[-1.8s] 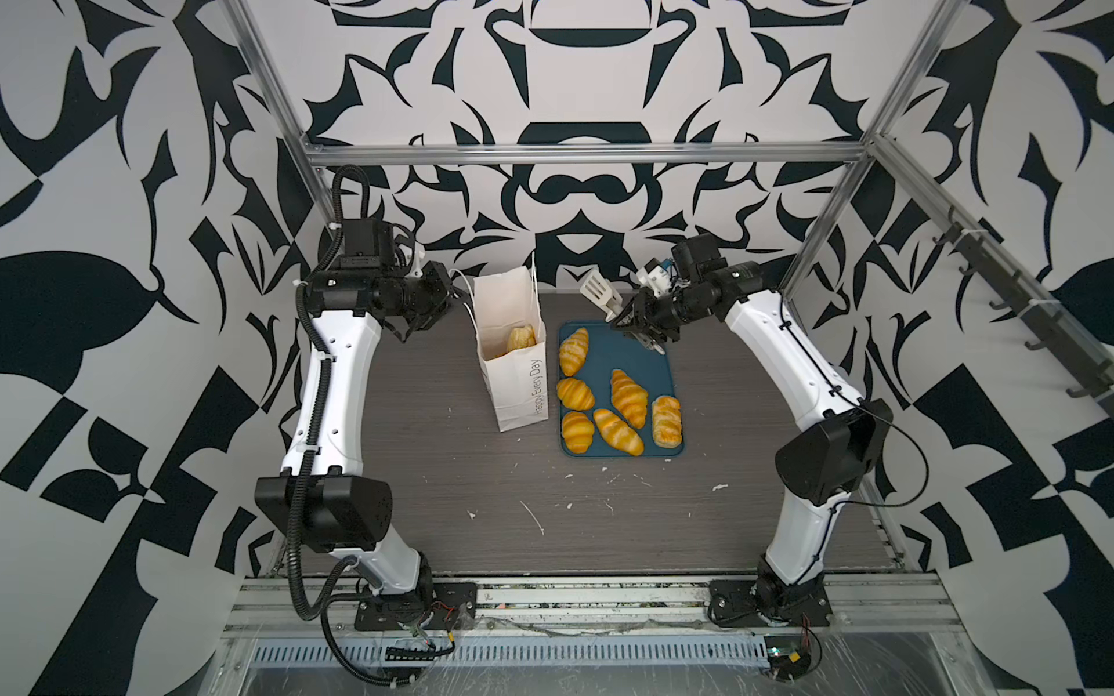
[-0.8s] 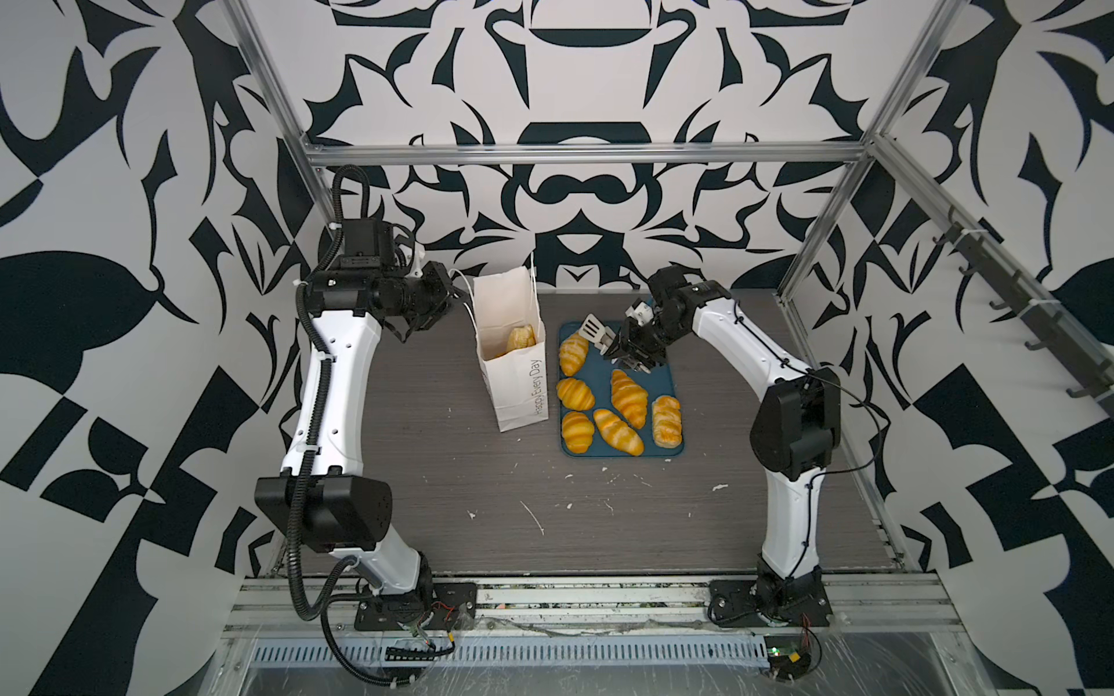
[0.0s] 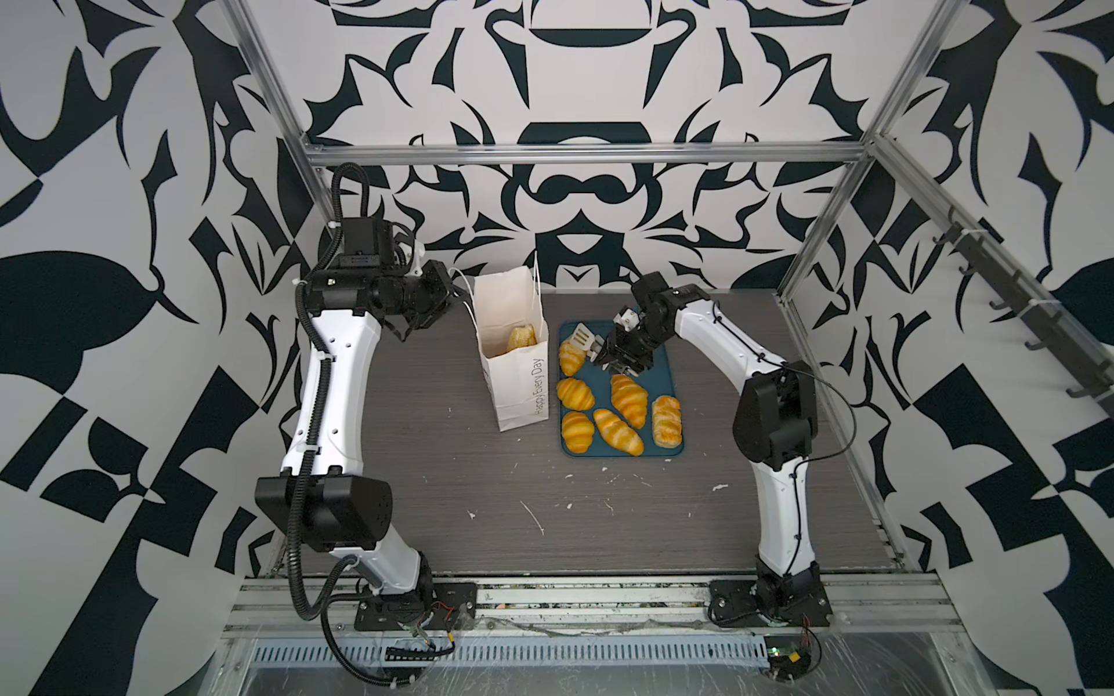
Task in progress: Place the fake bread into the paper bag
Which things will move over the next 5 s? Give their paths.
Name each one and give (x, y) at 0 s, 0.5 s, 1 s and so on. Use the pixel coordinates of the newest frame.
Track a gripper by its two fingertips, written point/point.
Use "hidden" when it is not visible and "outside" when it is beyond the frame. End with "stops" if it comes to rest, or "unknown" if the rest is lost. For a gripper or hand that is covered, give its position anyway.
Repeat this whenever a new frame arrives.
small striped croissant: (574, 351) (574, 351) (574, 351) (574, 351) (592, 343) (601, 356) stops
white slotted tongs: (604, 351) (602, 351) (602, 353) (604, 353) (628, 348) (633, 356) (624, 354) (614, 355) stops
robot's right gripper: (595, 364)/(608, 371) (593, 367)/(607, 374) (595, 367)/(605, 372) (597, 369)/(605, 373) (618, 361)/(626, 365) (629, 372)/(641, 375) (621, 364)/(639, 368) (612, 373)/(632, 373) (606, 375)/(626, 375) stops

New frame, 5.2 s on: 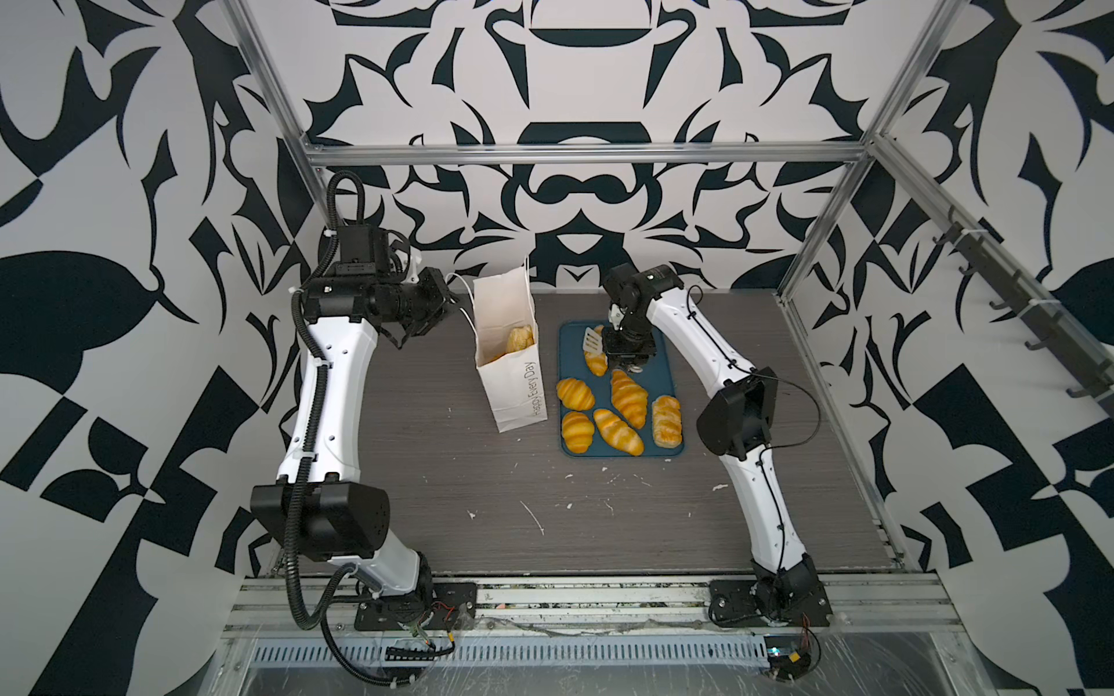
small striped croissant: (597, 351) (596, 319) (591, 285) (567, 242) (536, 205) (493, 224) (497, 269) (504, 295) (512, 311) (515, 328) (517, 341)
white slotted tongs: (611, 350) (615, 326) (616, 298) (601, 264) (580, 237) (543, 252) (542, 285) (544, 305) (549, 315) (550, 307) (553, 296)
robot's right gripper: (611, 367)/(624, 367) (616, 344)/(630, 344) (610, 317)/(624, 319) (602, 281)/(614, 283) (575, 264)/(585, 267) (544, 279)/(553, 281) (539, 312)/(550, 314) (547, 335)/(559, 335) (549, 339)/(564, 338) (549, 338)/(565, 337) (550, 320)/(566, 319)

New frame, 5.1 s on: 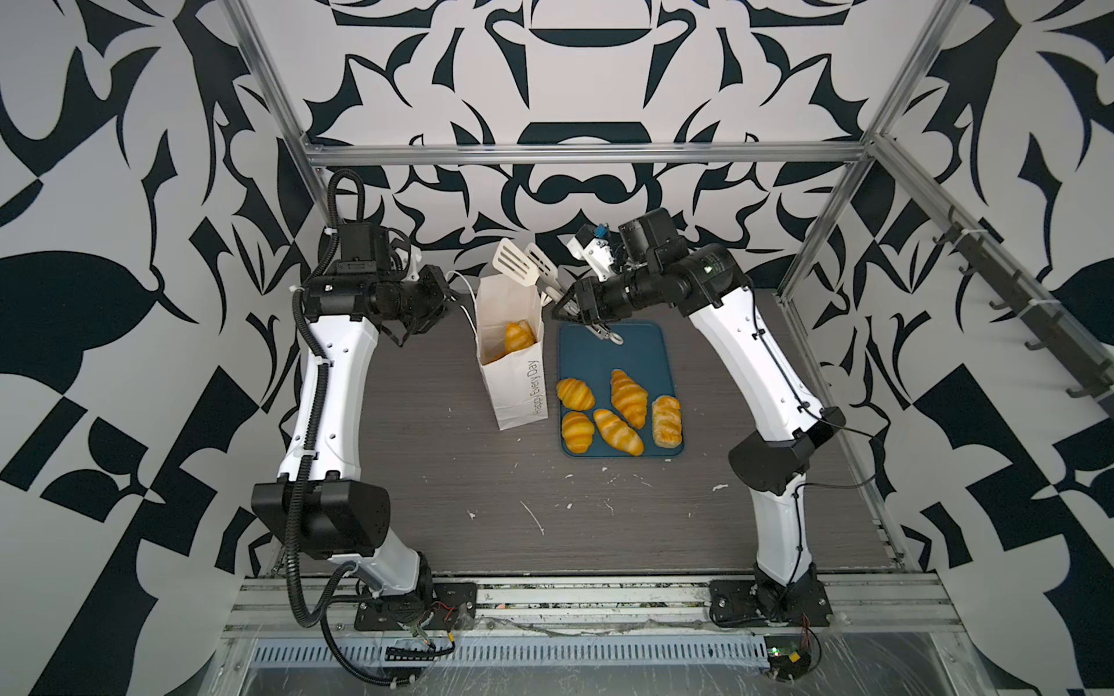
rectangular bread roll: (667, 421) (667, 421) (667, 421) (667, 421) (667, 421) (667, 421) (667, 421) (666, 421) (665, 421) (664, 418) (656, 390)
white slotted tongs: (554, 292) (583, 263) (630, 285) (656, 340) (678, 385) (686, 408) (686, 418) (682, 427) (681, 432) (680, 430) (672, 406)
robot's right gripper: (551, 315)/(566, 314) (580, 288)/(596, 287) (622, 306)/(639, 309) (649, 354)/(668, 358) (672, 406)/(692, 410) (682, 428)/(704, 432) (682, 437)/(704, 440) (675, 446)/(698, 449) (675, 453)/(697, 456) (677, 454)/(694, 457) (671, 426)/(686, 429)

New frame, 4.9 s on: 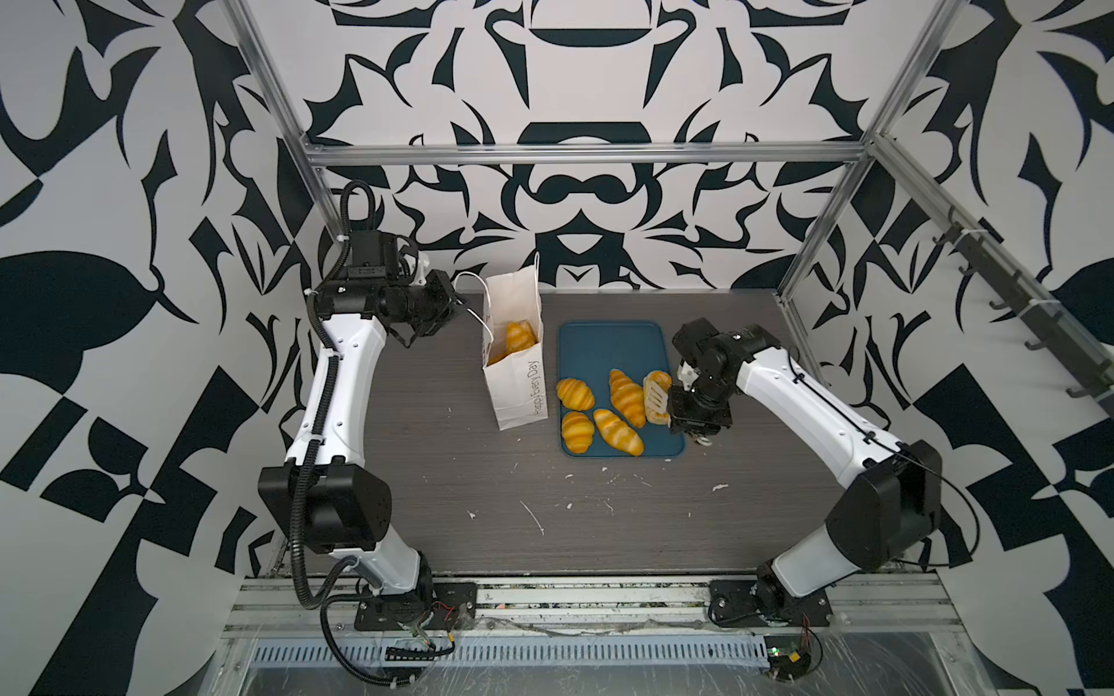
rectangular bread roll: (658, 397) (647, 349) (636, 306) (623, 267) (608, 226) (569, 203) (520, 218) (504, 254) (509, 287) (516, 303) (518, 306)
white slotted tongs: (674, 412) (663, 366) (653, 325) (642, 293) (630, 262) (602, 251) (562, 265) (547, 292) (550, 315) (556, 327) (558, 330)
robot's right gripper: (672, 432)/(688, 434) (660, 390)/(675, 393) (648, 345)/(662, 349) (636, 315)/(650, 320) (620, 286)/(632, 292) (597, 266)/(607, 272) (555, 287)/(565, 290) (544, 314)/(554, 317) (546, 343)/(557, 345) (554, 351)/(567, 353) (554, 350)/(569, 352)

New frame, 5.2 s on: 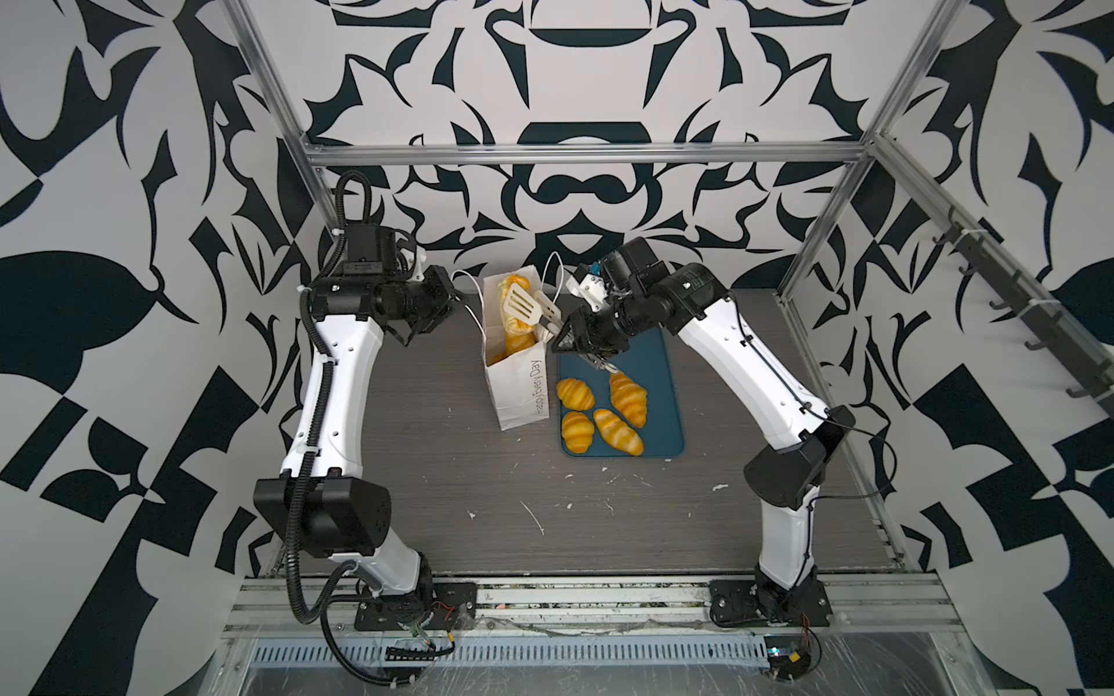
rectangular bread roll: (517, 306) (503, 346) stops
white slotted tongs: (557, 329) (555, 322) (559, 304) (576, 280) (627, 271) (654, 306) (662, 345) (666, 374) (666, 390) (664, 394) (660, 397)
robot's right gripper: (553, 349)/(569, 351) (551, 343)/(567, 345) (555, 326)/(571, 328) (570, 302)/(584, 304) (620, 287)/(634, 291) (645, 326)/(661, 331) (653, 366)/(670, 370) (658, 396)/(676, 400) (660, 412)/(679, 416) (658, 413)/(678, 418) (652, 417)/(672, 422)

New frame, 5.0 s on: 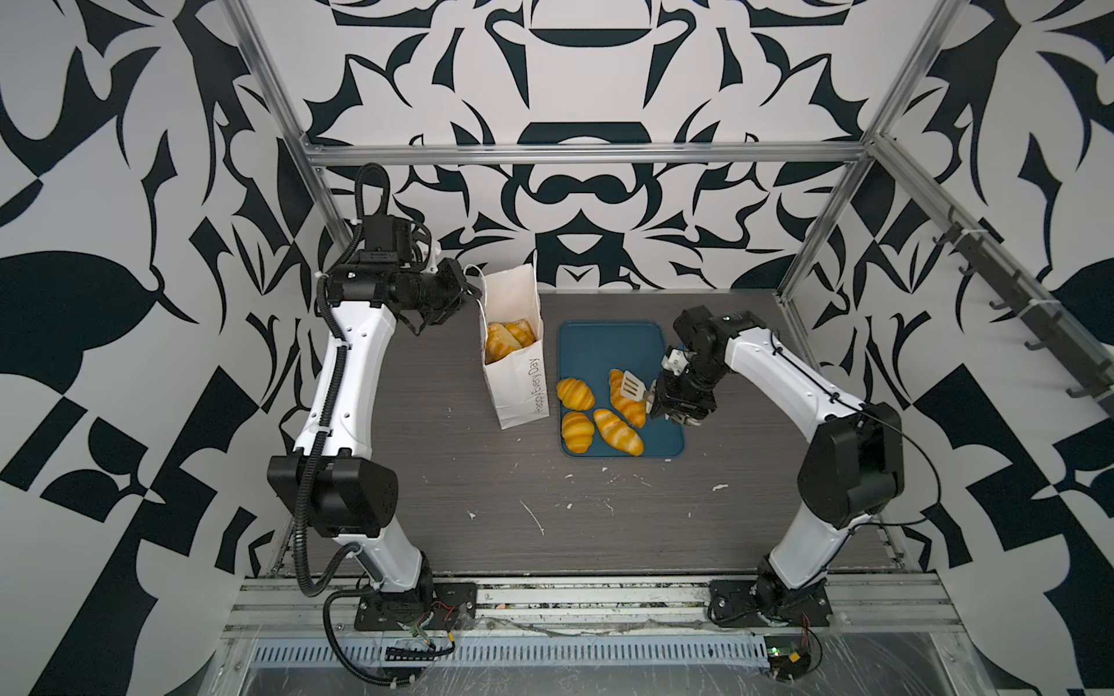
large croissant: (628, 398) (625, 398) (621, 397) (620, 380) (619, 360) (618, 341) (611, 287) (601, 249) (588, 206) (539, 194) (494, 220)
white slotted tongs: (660, 397) (654, 395) (649, 393) (651, 380) (653, 365) (654, 350) (652, 305) (644, 274) (634, 240) (594, 233) (556, 254)
robot's right gripper: (652, 417)/(672, 422) (648, 413)/(667, 419) (643, 411)/(662, 418) (644, 411)/(657, 416) (648, 399)/(659, 403) (649, 365)/(658, 369) (645, 319)/(654, 325) (637, 293)/(644, 300) (627, 258)/(631, 267) (590, 248)/(594, 257) (550, 275)/(555, 283)

